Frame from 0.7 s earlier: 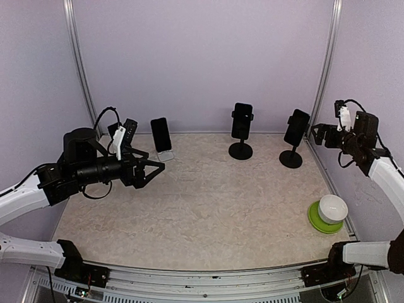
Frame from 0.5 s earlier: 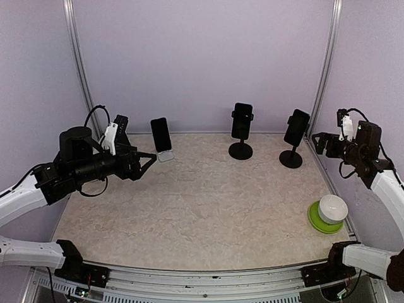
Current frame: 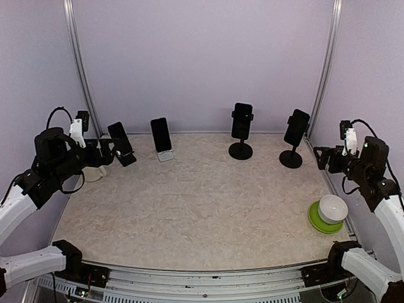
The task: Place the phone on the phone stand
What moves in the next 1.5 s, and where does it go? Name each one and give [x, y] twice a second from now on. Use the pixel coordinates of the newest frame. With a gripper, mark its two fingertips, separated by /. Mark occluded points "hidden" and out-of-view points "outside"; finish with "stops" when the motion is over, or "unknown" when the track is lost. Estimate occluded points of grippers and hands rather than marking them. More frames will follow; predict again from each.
robot's left gripper: [98, 141]/[119, 141] [85, 153]/[108, 154] [76, 156]/[99, 154] [71, 159]/[94, 156]
robot's right gripper: [314, 149]/[336, 147] [319, 155]/[342, 153] [317, 159]/[340, 155] [316, 160]/[338, 158]

